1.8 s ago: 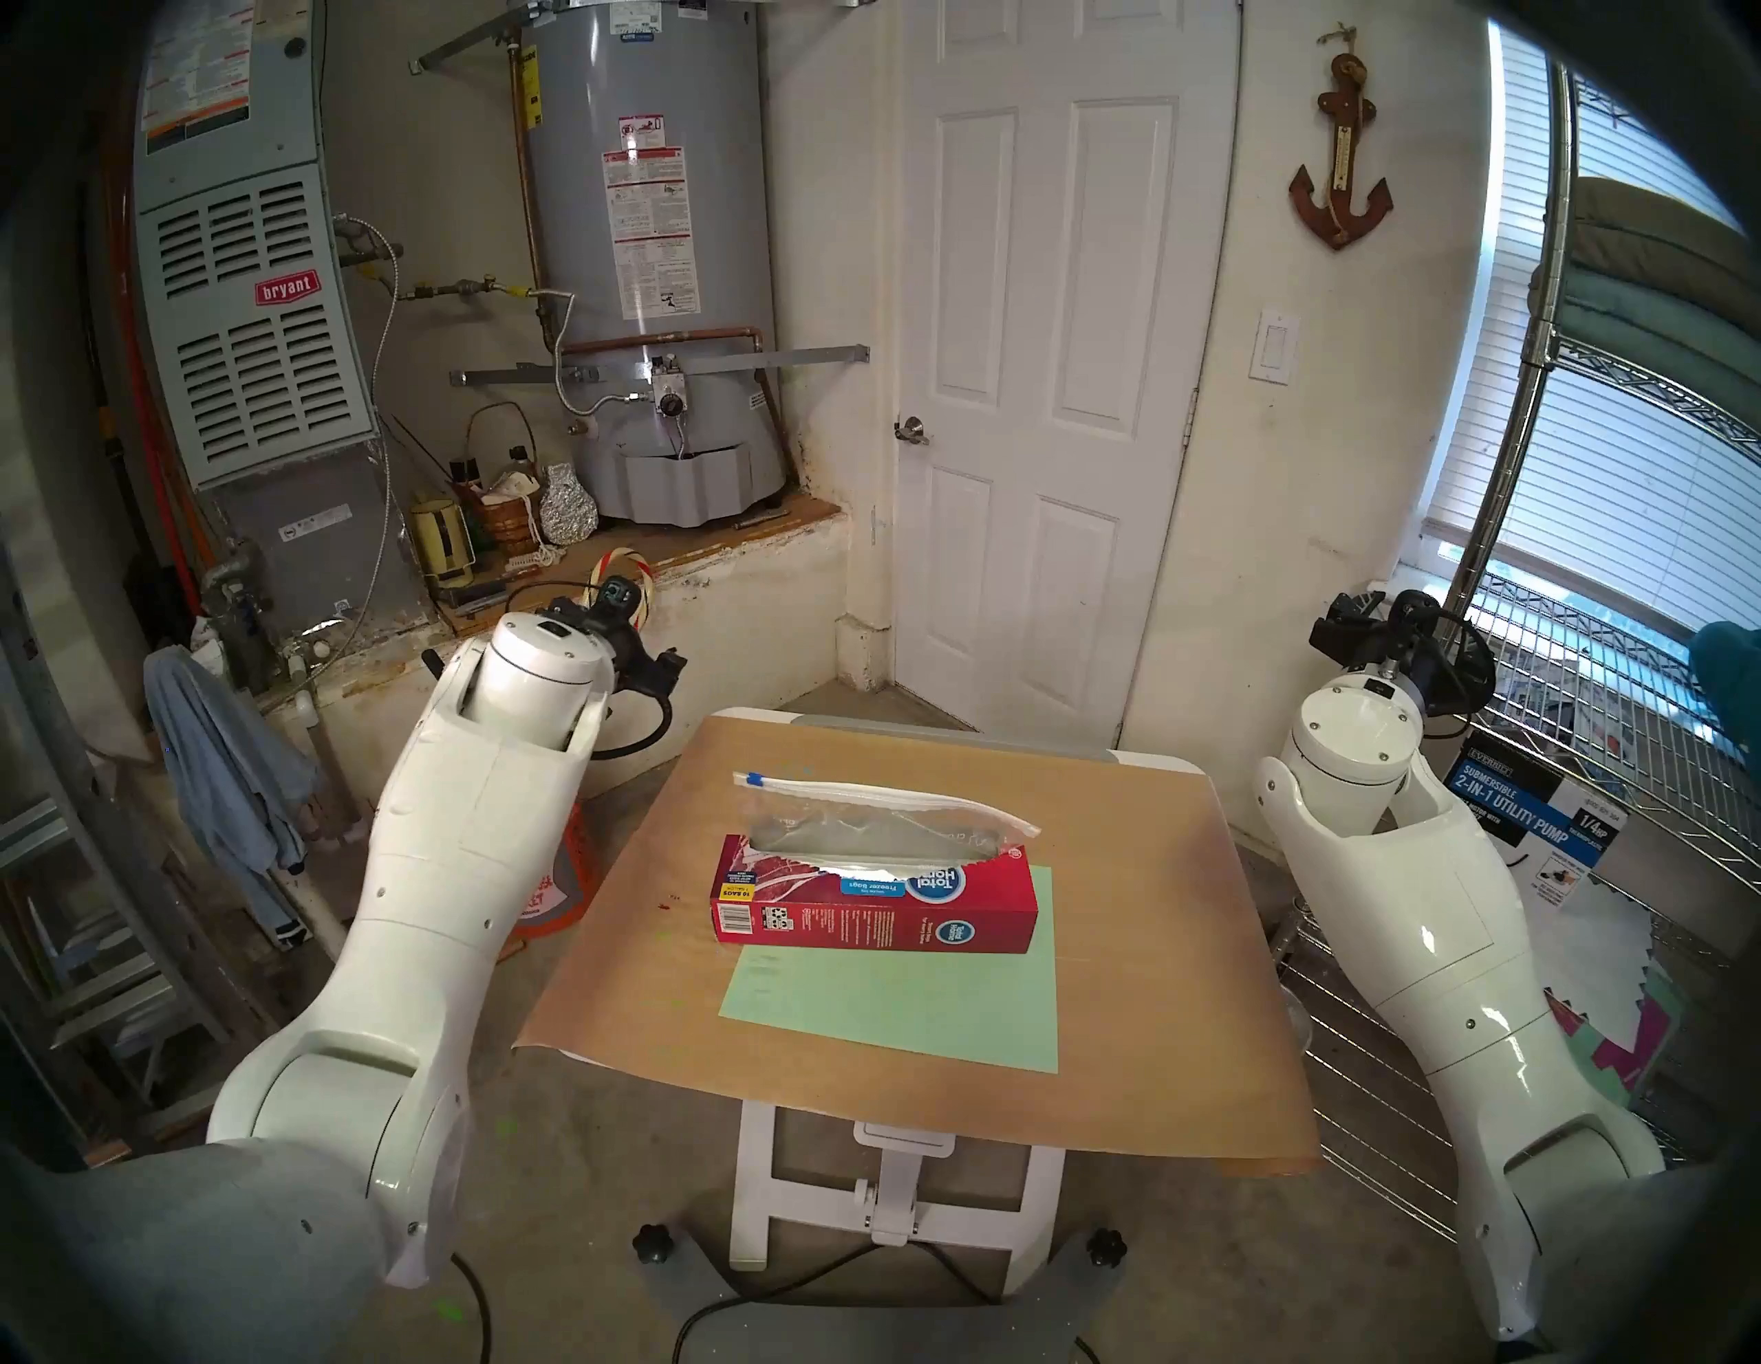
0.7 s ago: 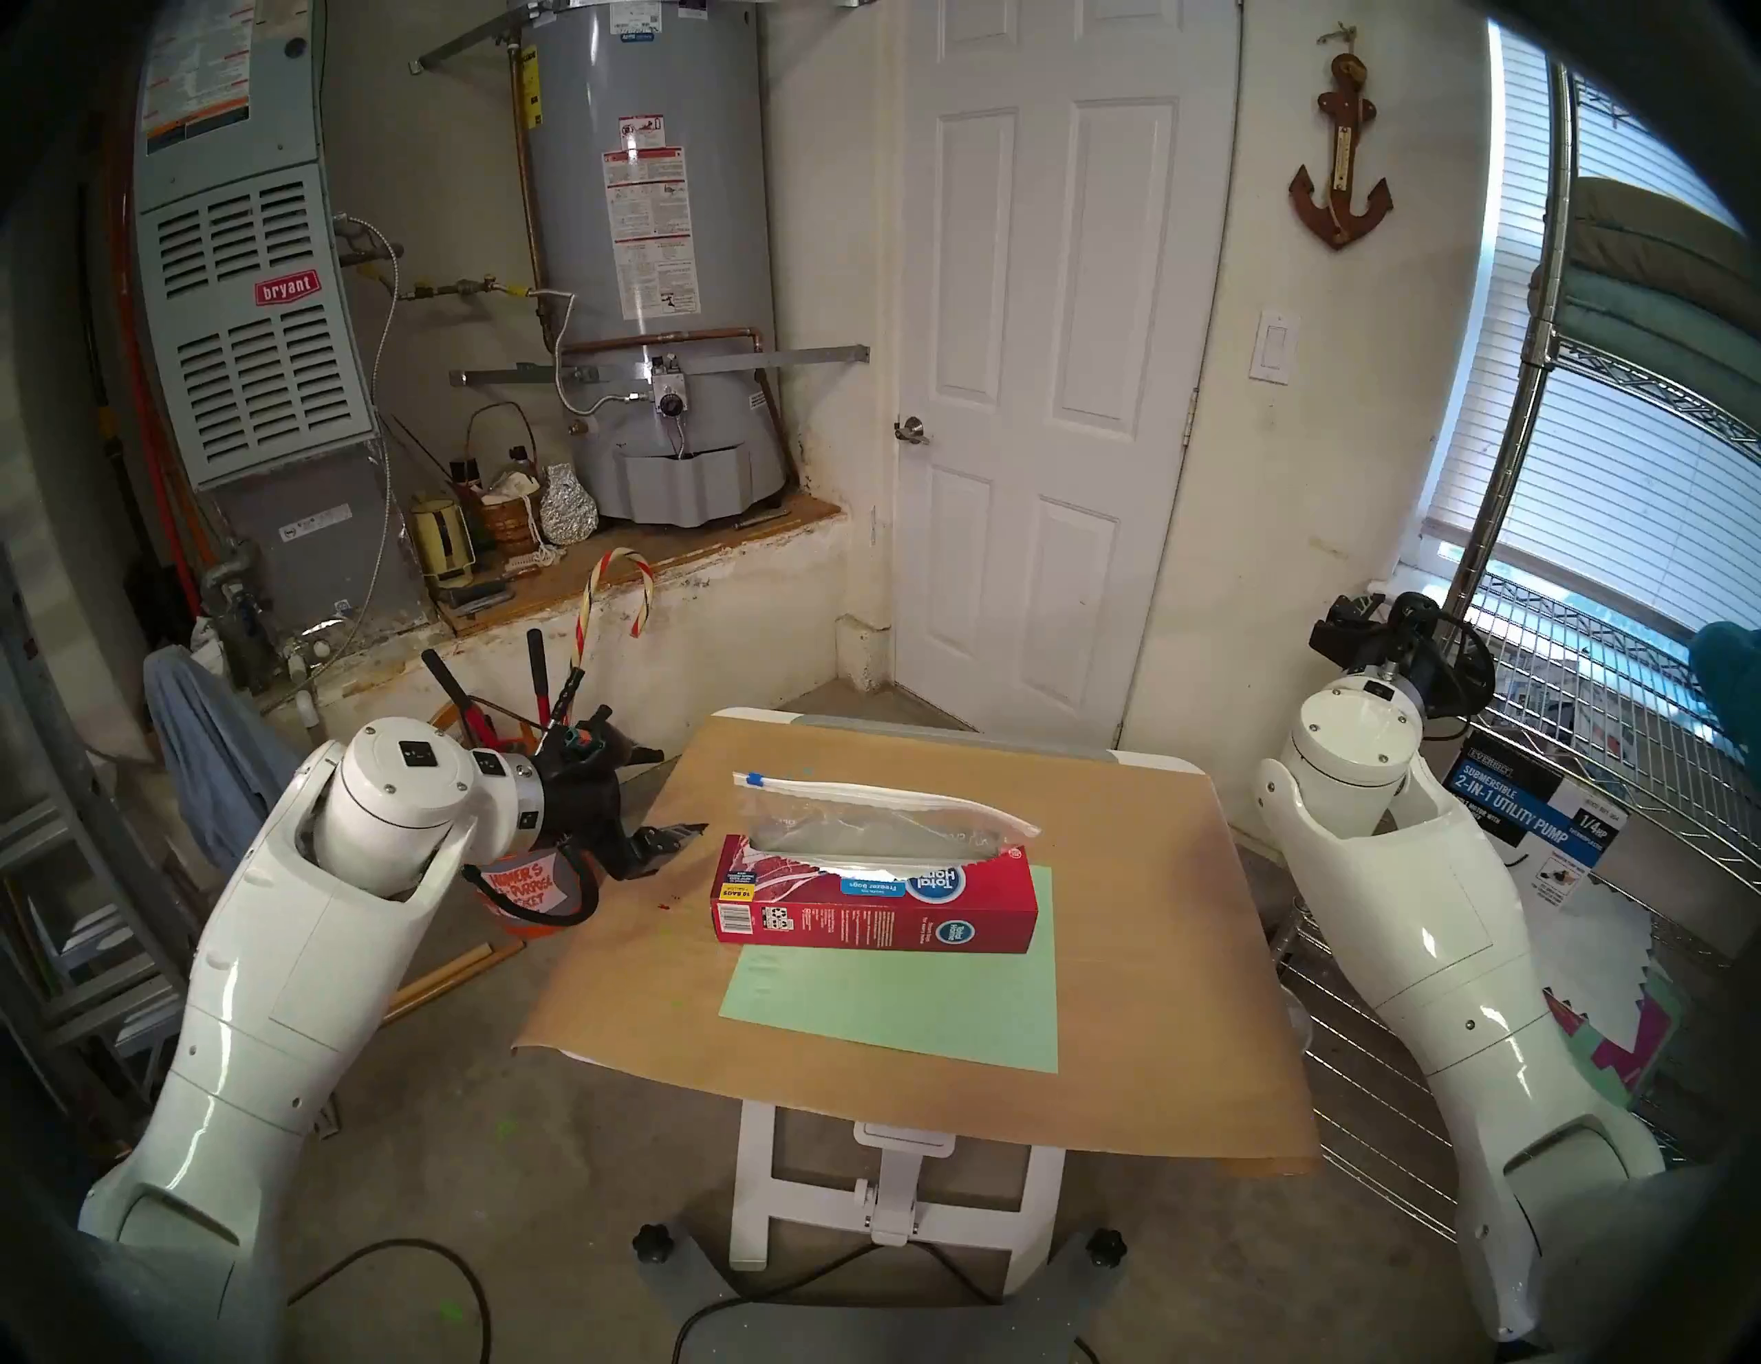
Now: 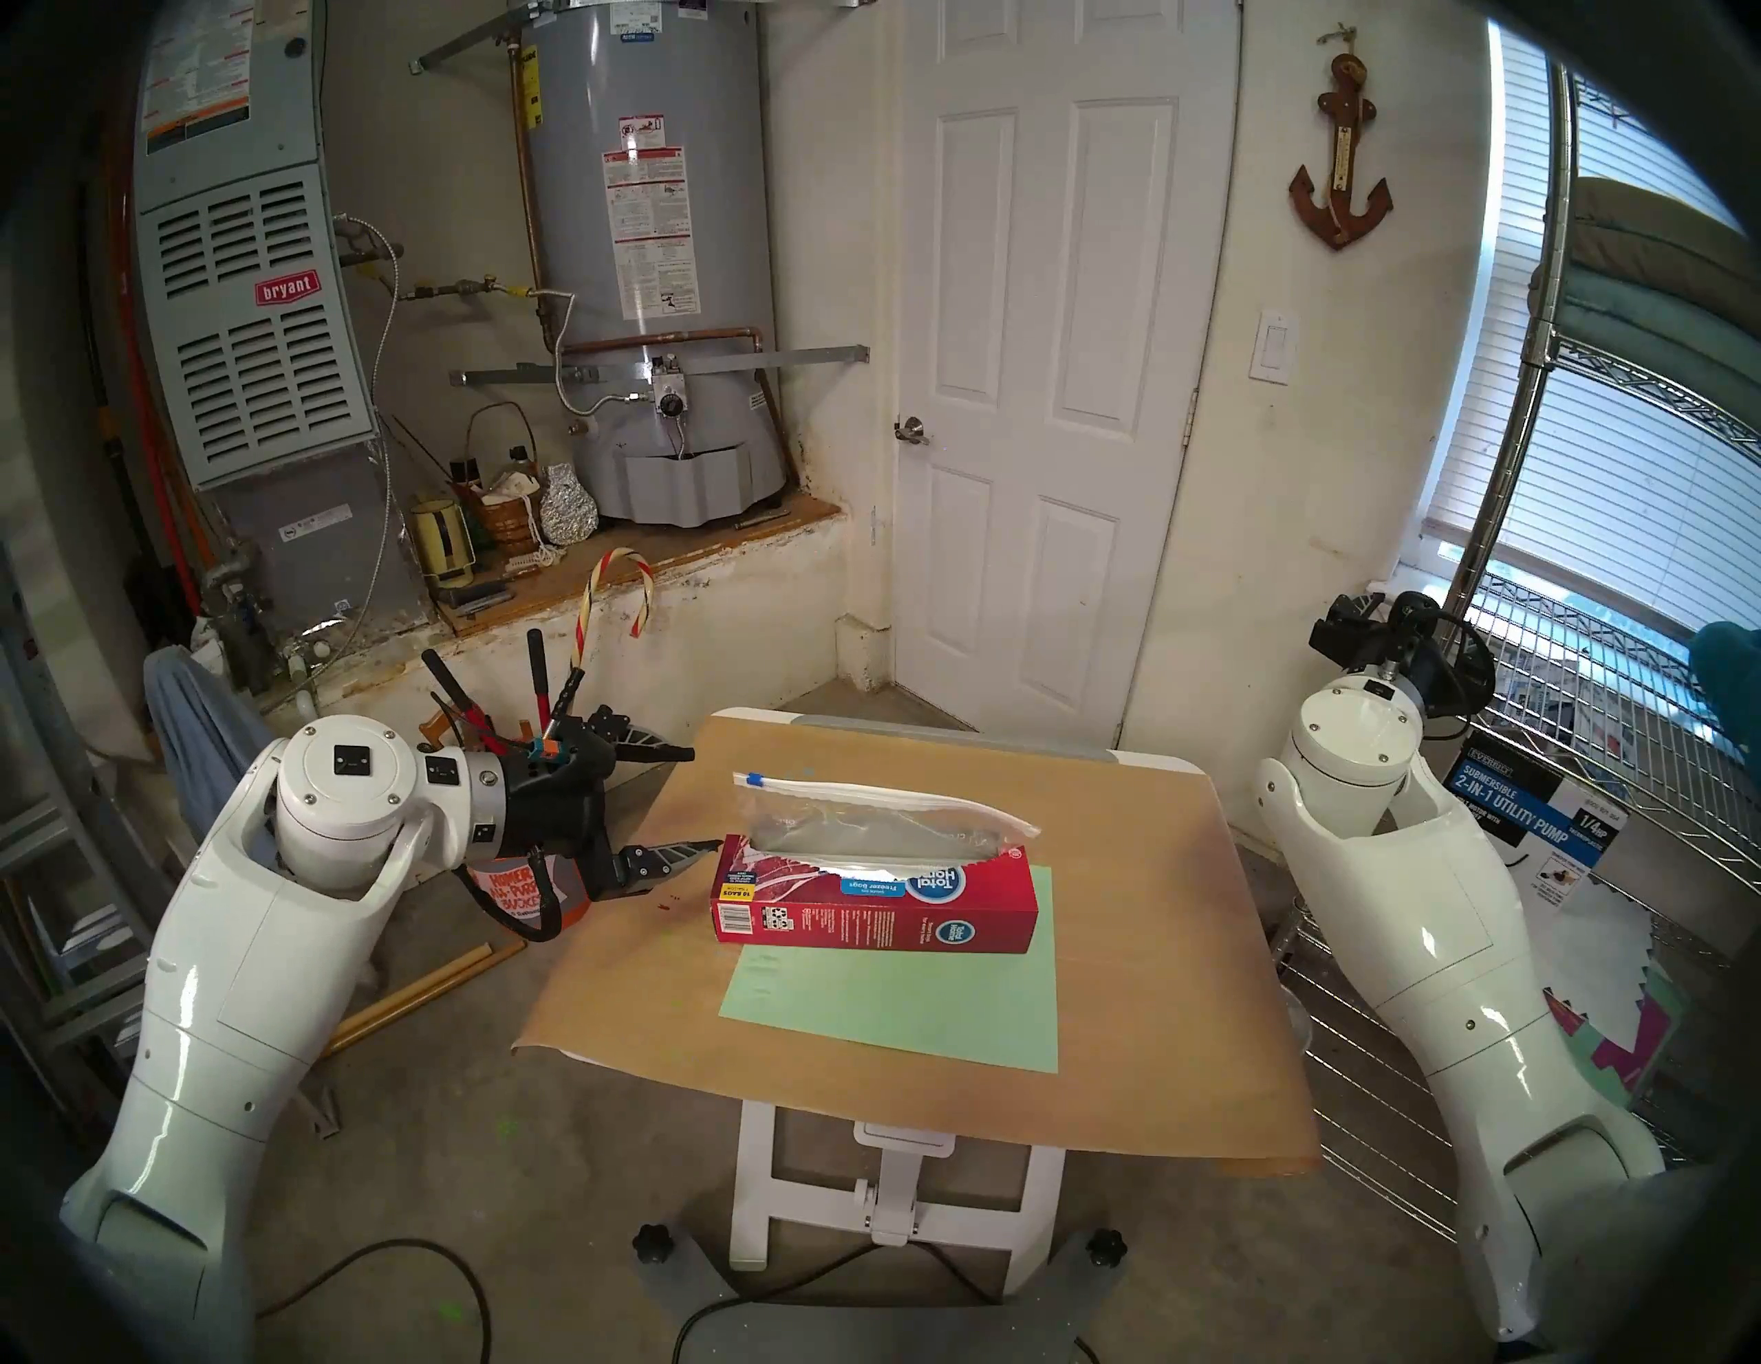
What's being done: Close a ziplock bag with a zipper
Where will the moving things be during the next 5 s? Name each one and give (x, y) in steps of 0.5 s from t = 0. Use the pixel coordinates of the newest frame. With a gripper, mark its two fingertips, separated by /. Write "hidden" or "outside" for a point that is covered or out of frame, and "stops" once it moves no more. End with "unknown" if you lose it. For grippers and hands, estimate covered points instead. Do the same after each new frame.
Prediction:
robot's left gripper: (687, 757)/(714, 837) (730, 758)/(754, 828) (746, 755)/(758, 793) (745, 738)/(758, 779) (748, 753)/(753, 772) (745, 760)/(746, 764) (731, 733)/(750, 802) (738, 745)/(753, 798) (745, 752)/(755, 788) (750, 751)/(760, 784) (760, 755)/(764, 767)

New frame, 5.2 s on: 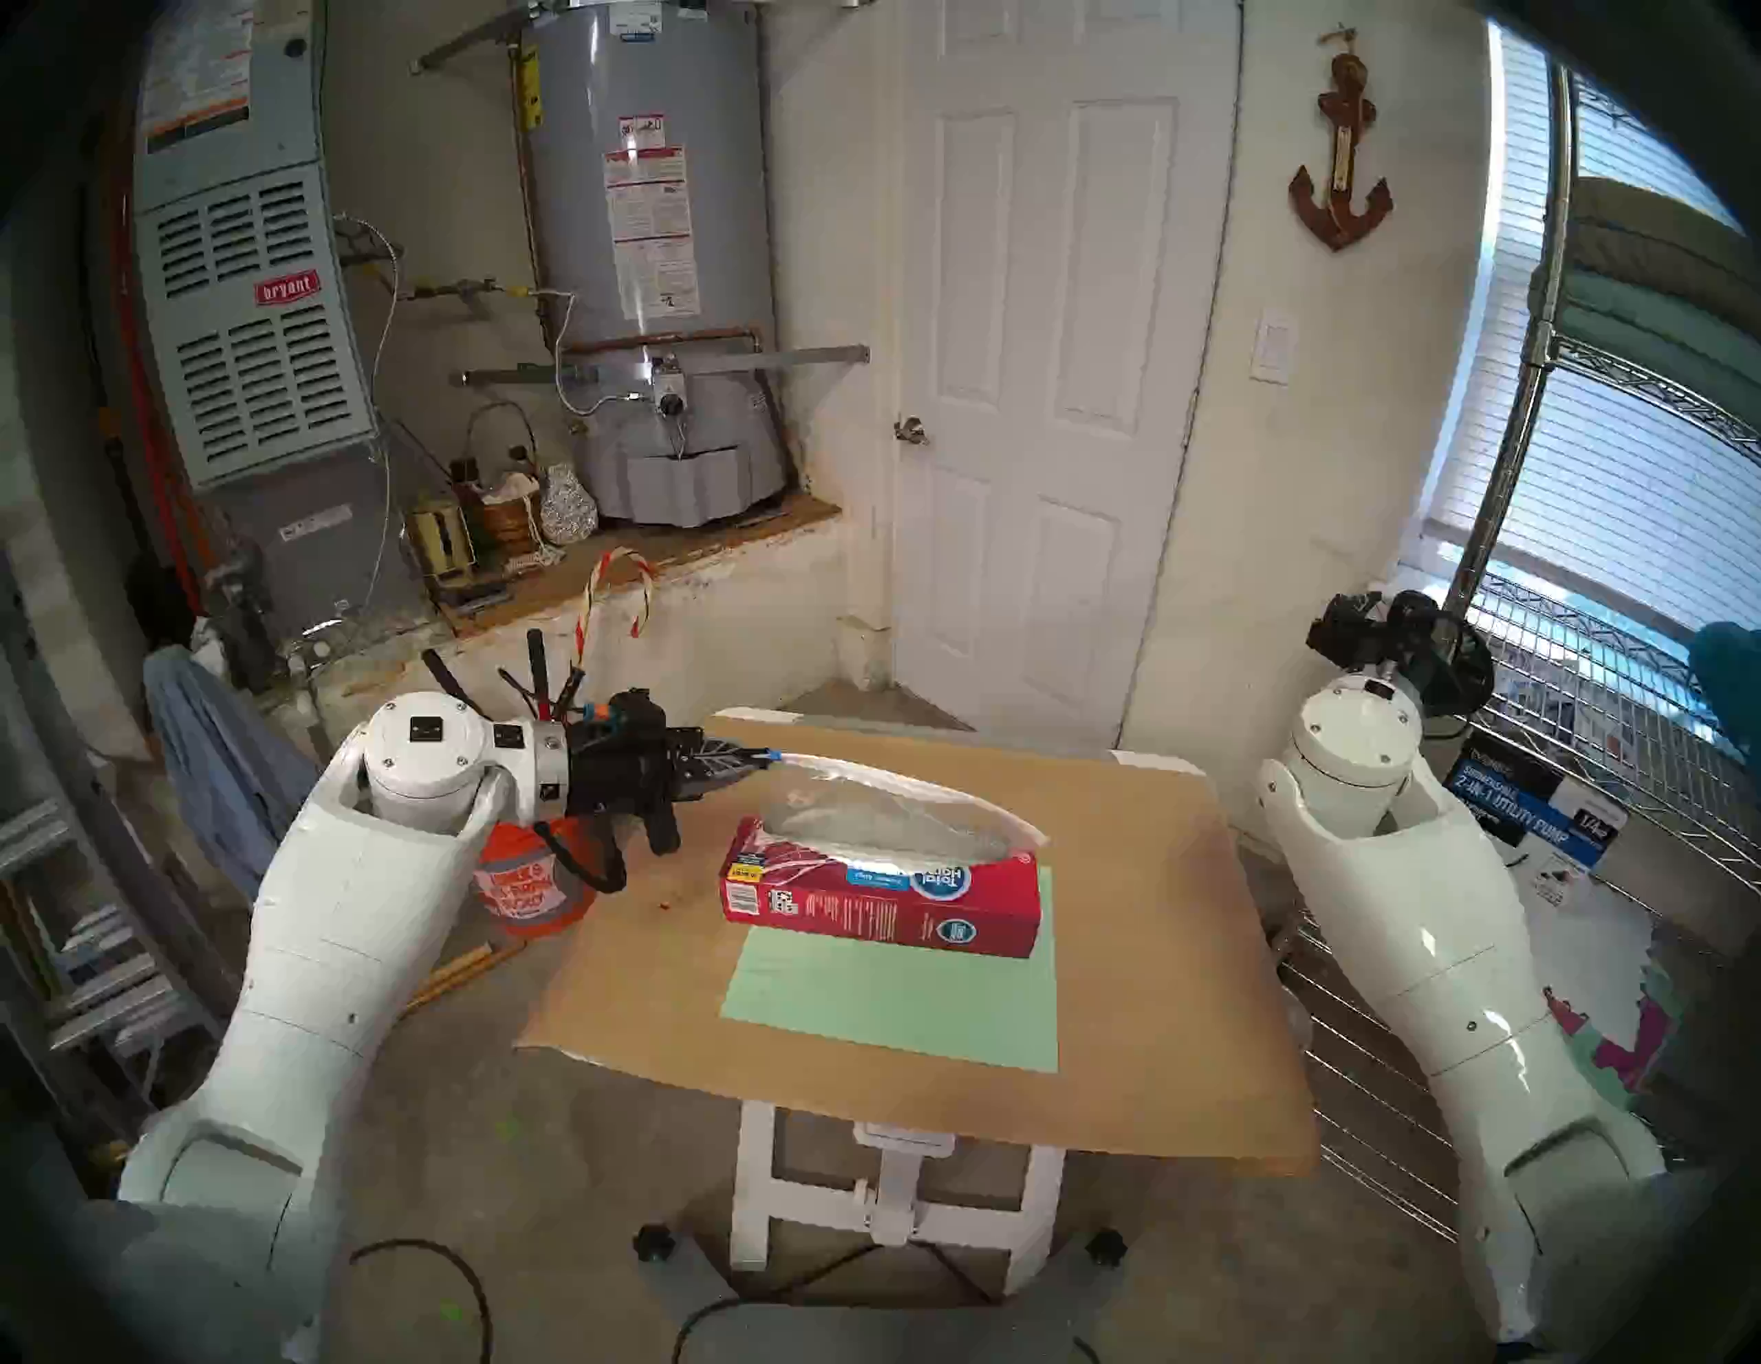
robot's right gripper: (1464, 625)/(1381, 593) (1275, 570)/(1187, 558) (1031, 590)/(944, 618) (887, 682)/(809, 741) (850, 708)/(782, 779) (826, 765)/(769, 844) (798, 768)/(743, 845) (796, 745)/(743, 822) (786, 749)/(747, 807) (780, 752)/(754, 790) (783, 755)/(763, 784)

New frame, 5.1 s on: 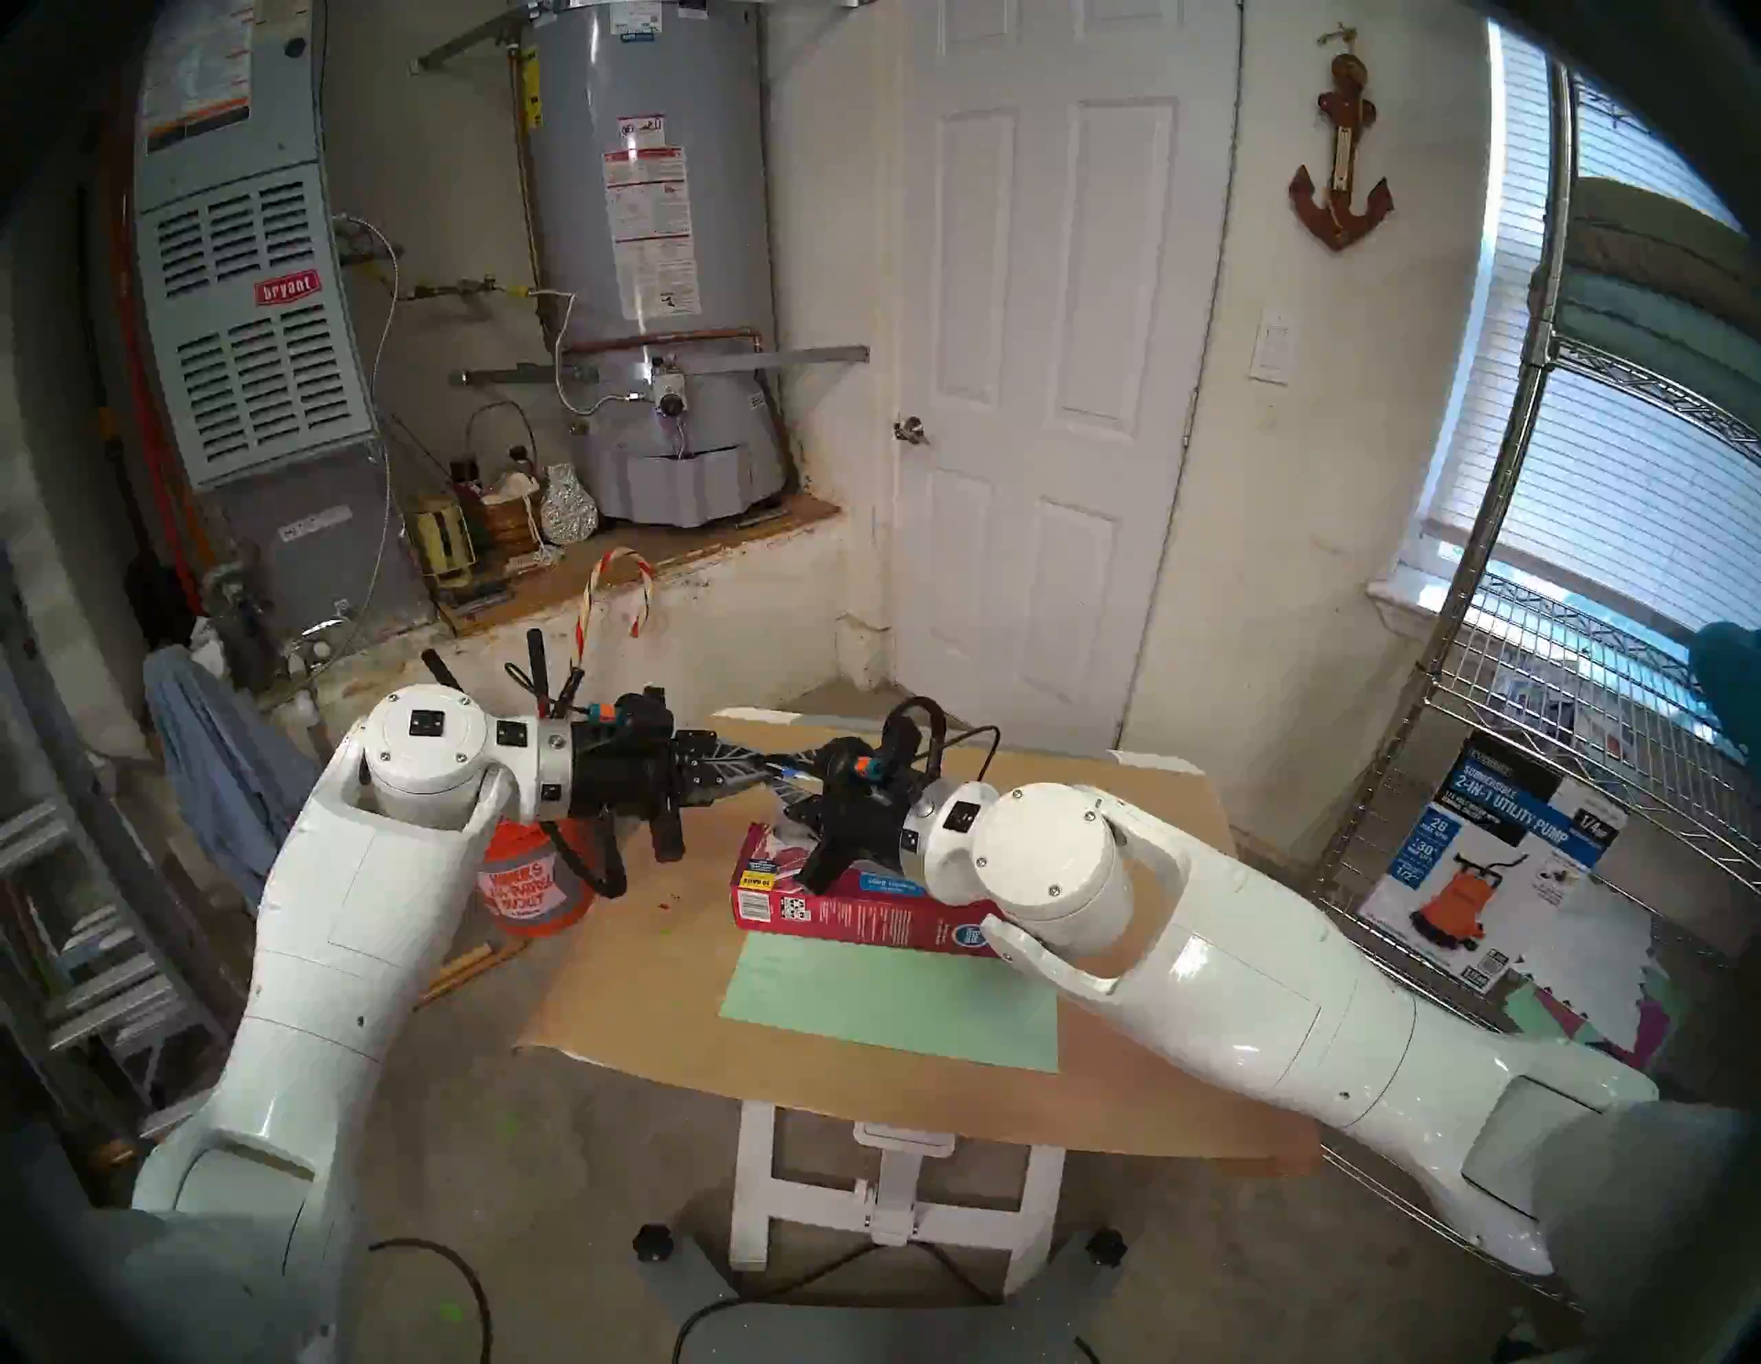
robot's left gripper: (777, 764)/(778, 767) (774, 763)/(775, 766) (770, 765)/(771, 767) (775, 773)/(775, 775) (781, 775)/(781, 778) (778, 774)/(779, 777) (780, 771)/(780, 775) (803, 742)/(812, 793) (806, 749)/(809, 764) (803, 724)/(815, 787) (811, 749)/(816, 778)
robot's right gripper: (785, 754)/(765, 783) (787, 753)/(771, 776) (779, 765)/(777, 768) (786, 773)/(784, 776) (798, 774)/(796, 777) (826, 766)/(824, 768) stops

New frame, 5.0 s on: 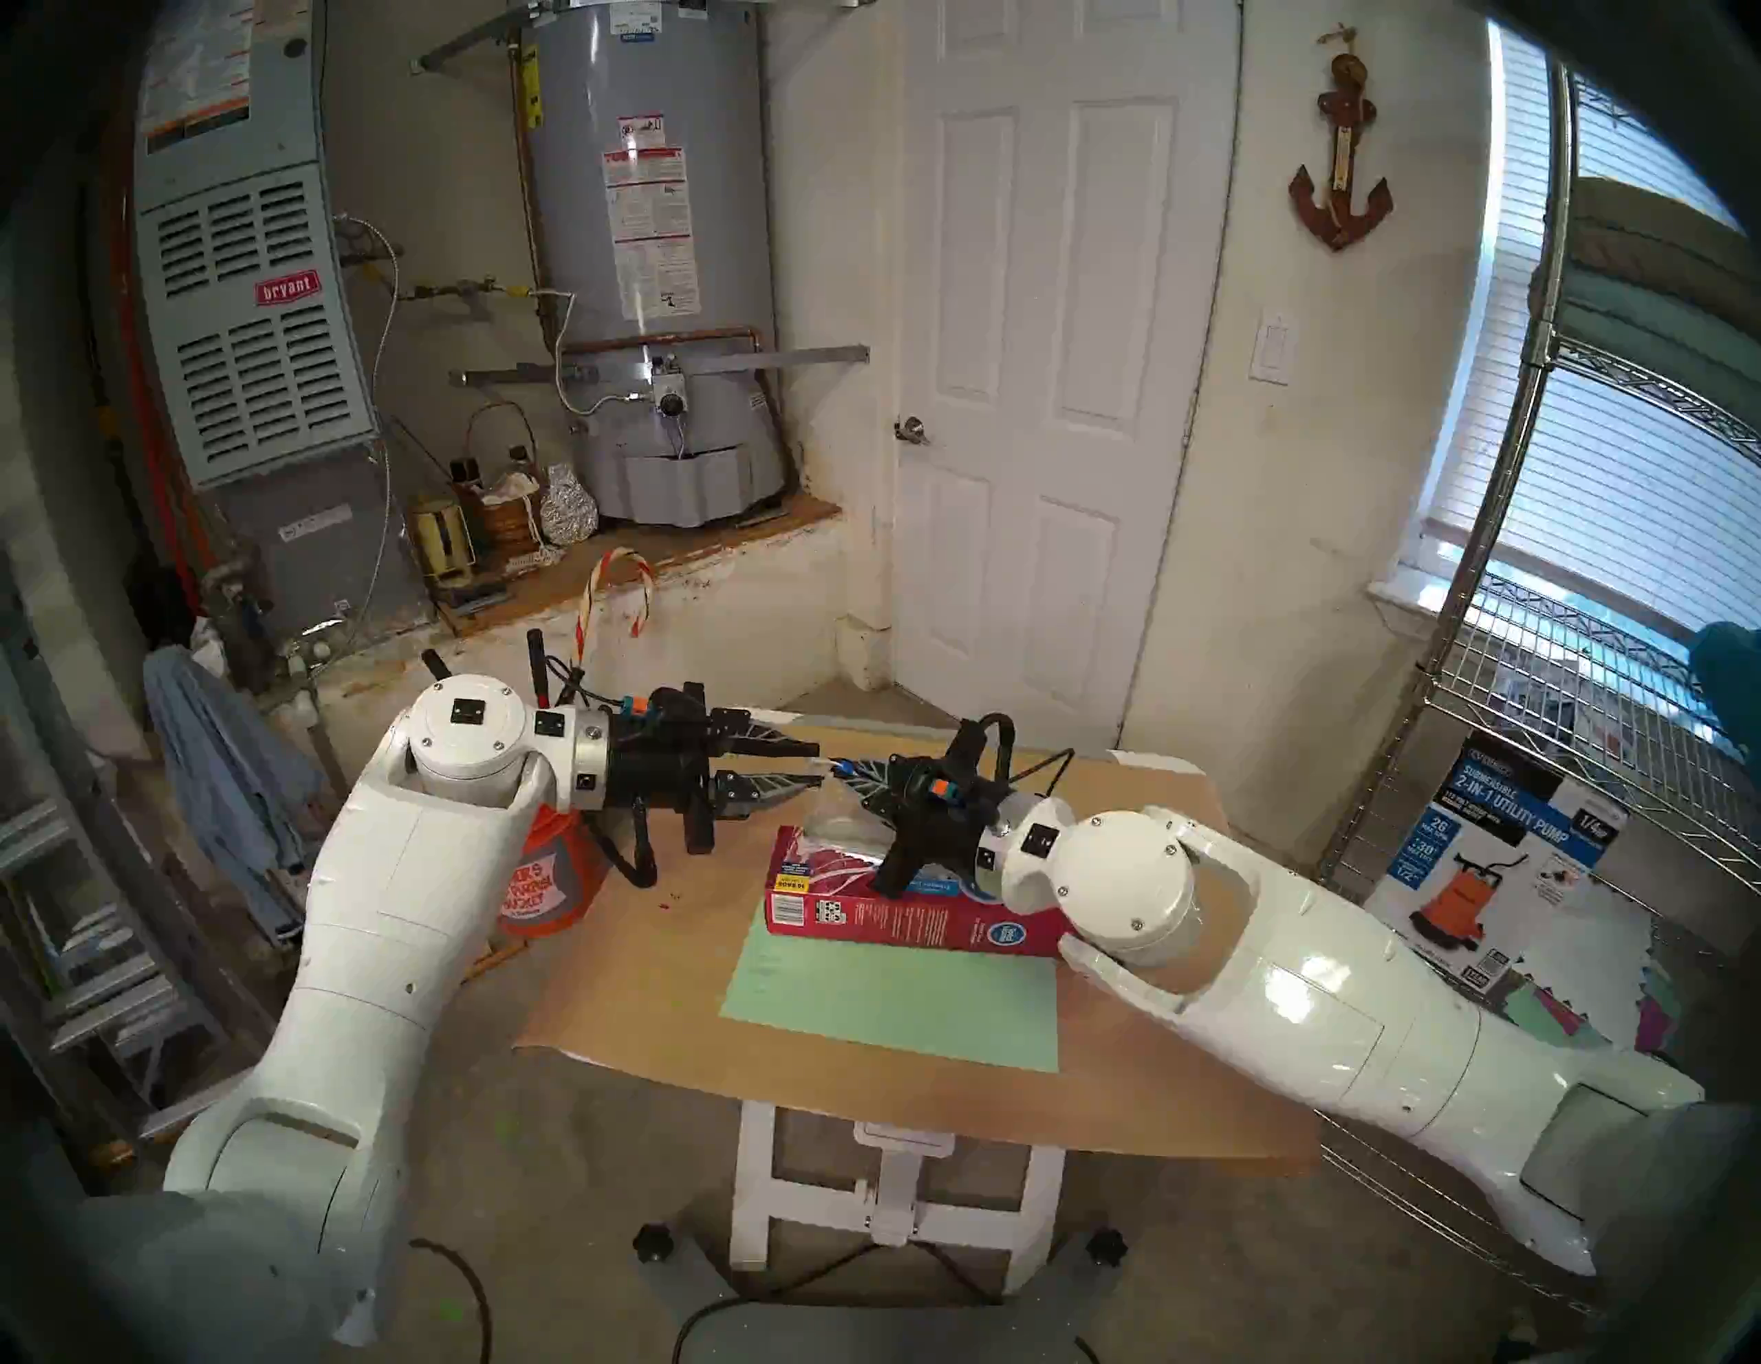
clear ziplock bag with blue slider: (935, 822) (934, 822) (933, 822) (933, 817) (938, 814) (938, 819) (941, 819) (959, 819) (983, 819) (1009, 816) (956, 814)
red cardboard box: (925, 894) (923, 894) (922, 894) (925, 888) (927, 886) (927, 894) (933, 894) (951, 892) (975, 889) (1001, 881) (960, 875)
robot's left gripper: (811, 749)/(816, 778) (814, 730)/(822, 777) (819, 734)/(824, 765) (826, 740)/(830, 765) (833, 750)/(833, 753) (831, 759)/(831, 761) (831, 761)/(832, 763) (827, 761)/(828, 764) (811, 748)/(812, 750) (816, 748)/(817, 752) (843, 702)/(855, 781)
robot's right gripper: (839, 765)/(837, 768) (837, 765)/(836, 768) (836, 763)/(834, 766) (839, 760)/(837, 762) (842, 760)/(841, 763) (847, 764)/(845, 767) (860, 769)/(859, 772) (880, 776)/(878, 779) (947, 776)/(946, 778) (968, 770)/(967, 773) (910, 778)/(908, 781)

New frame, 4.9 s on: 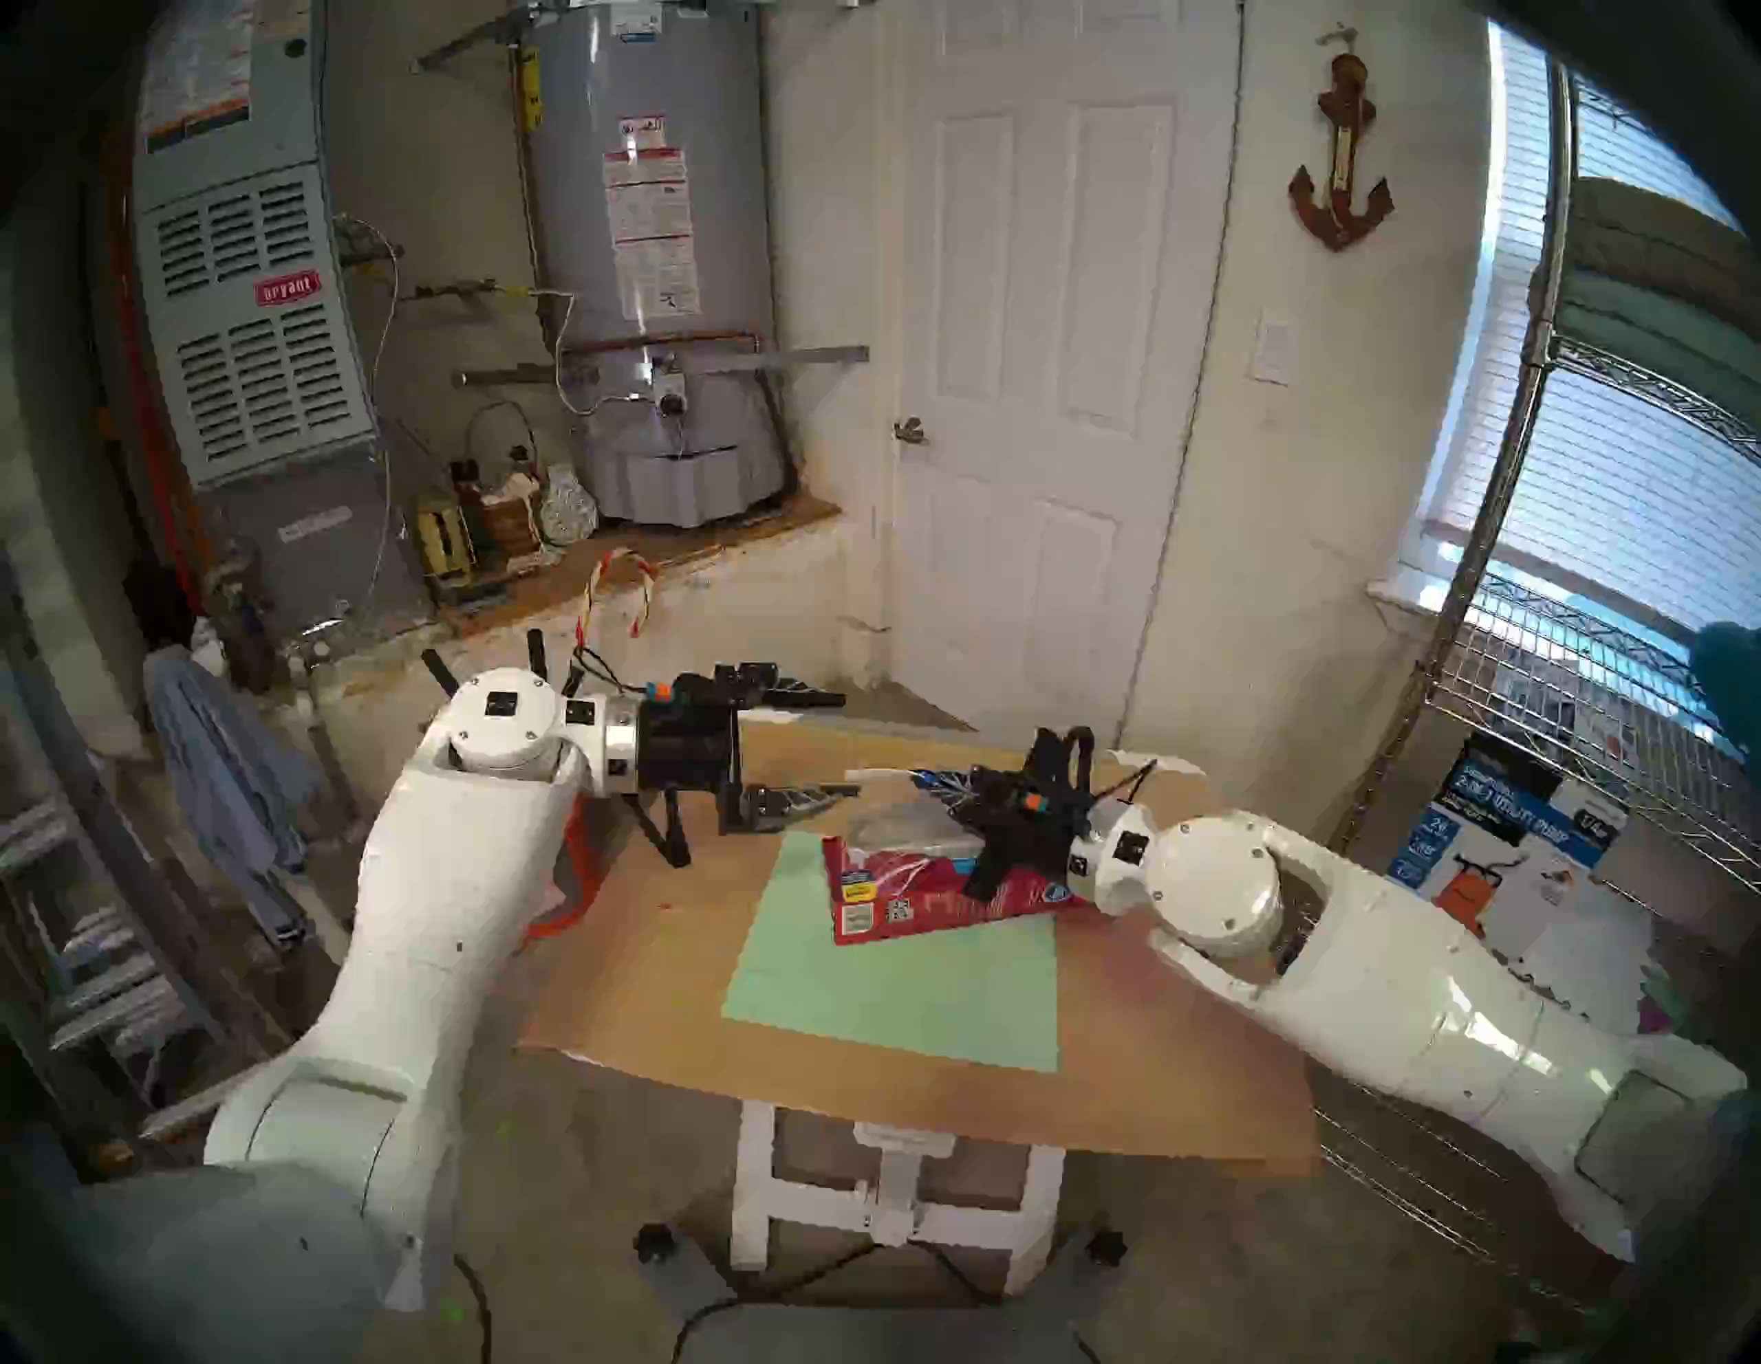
robot's left gripper: (839, 704)/(851, 783) (851, 702)/(860, 774) (860, 722)/(868, 789) (868, 739)/(872, 773) (873, 744)/(879, 785) (876, 748)/(881, 781) (878, 760)/(878, 763) (872, 761)/(872, 763) (862, 761)/(863, 763) (839, 759)/(839, 761) (850, 717)/(861, 795)

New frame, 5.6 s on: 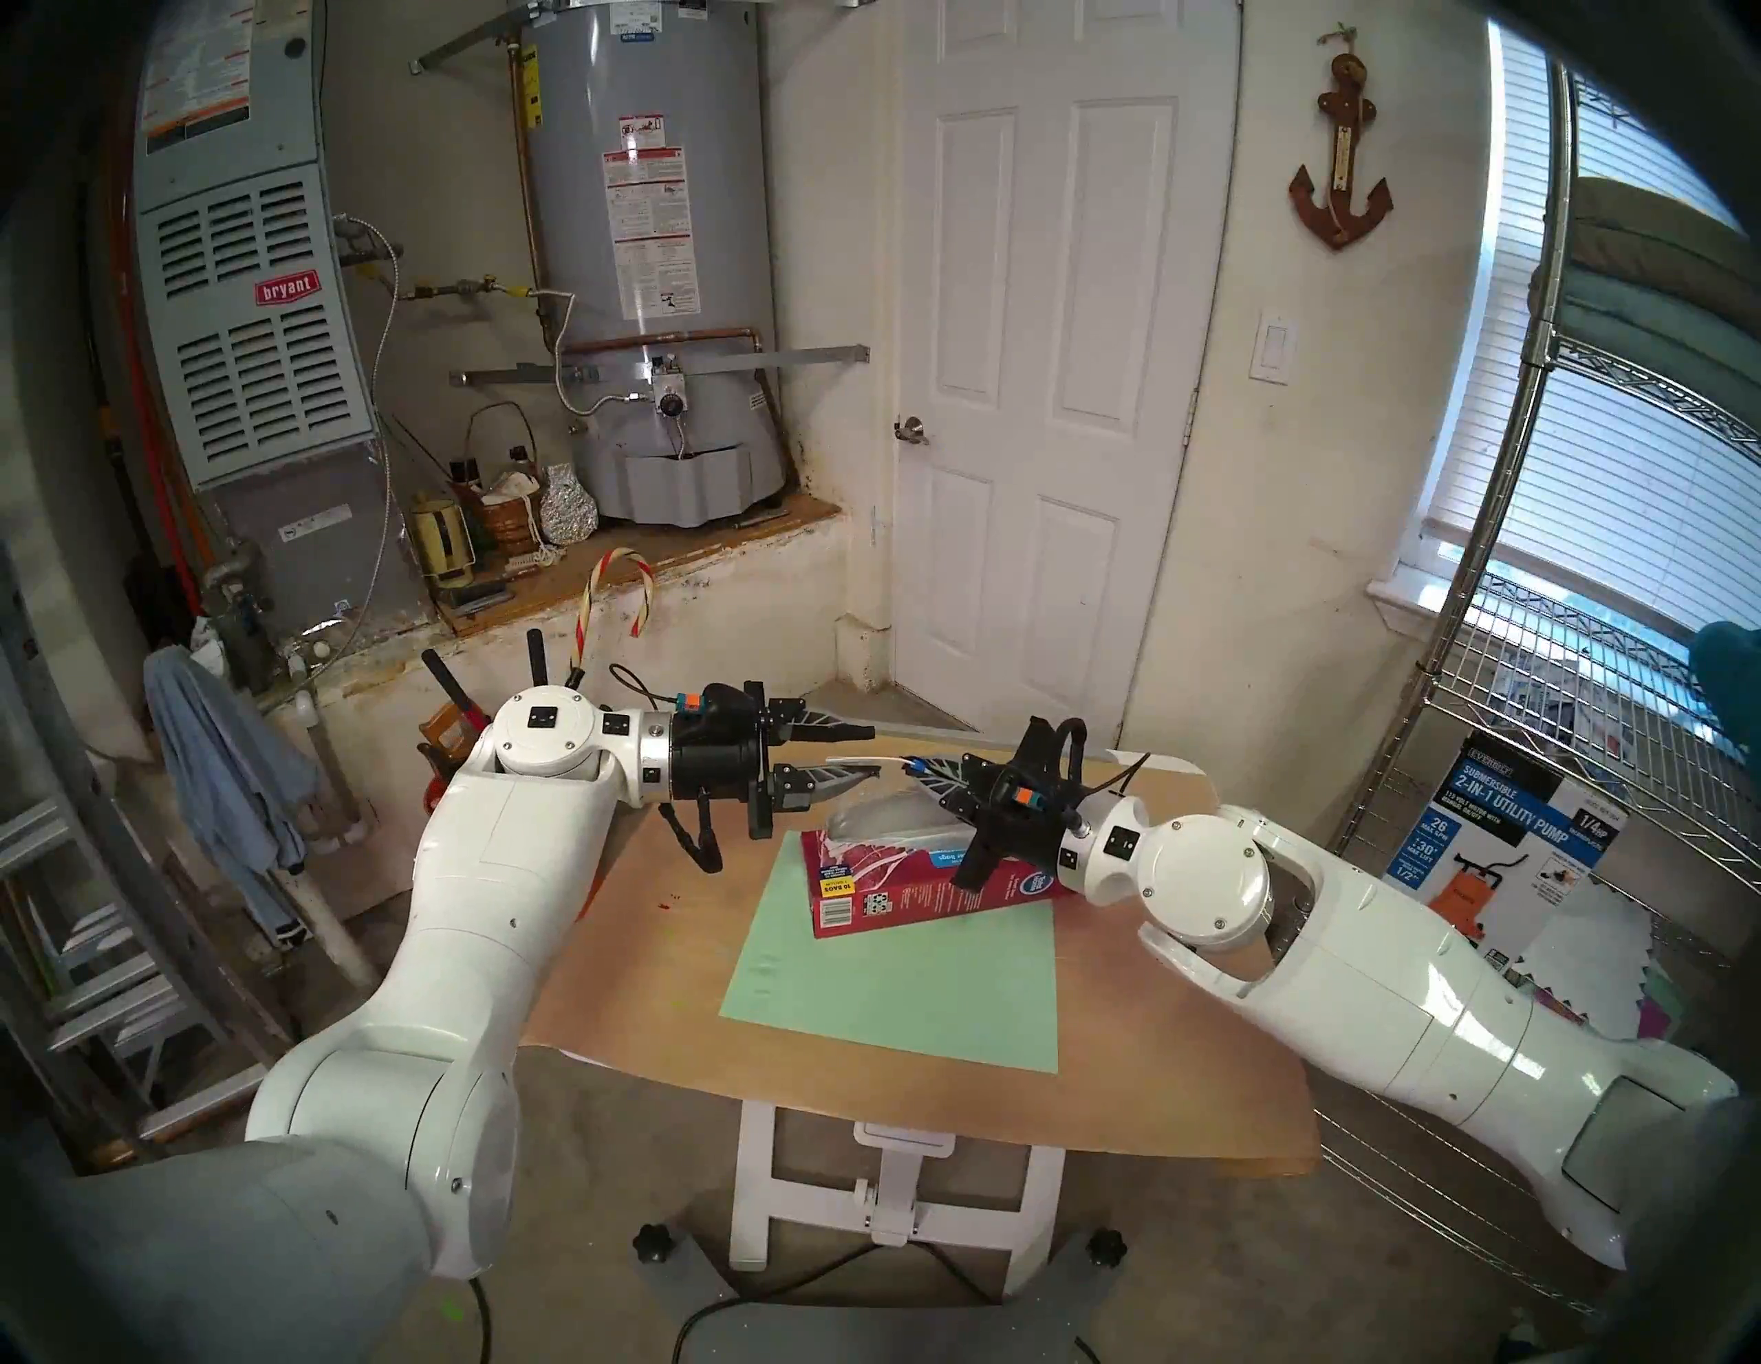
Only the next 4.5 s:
robot's left gripper: (865, 721)/(875, 780) (877, 737)/(881, 765) (876, 748)/(876, 751) (870, 759)/(871, 762) (870, 761)/(870, 763) (868, 764)/(869, 766) (863, 762)/(864, 765) stops
robot's right gripper: (910, 762)/(909, 765) (906, 761)/(905, 764) (906, 759)/(904, 762) (914, 761)/(912, 764) (928, 760)/(927, 763) (944, 756)/(943, 758) (965, 753)/(964, 755) (993, 749)/(992, 752) (1012, 746)/(1011, 749) (1027, 748)/(1026, 750)

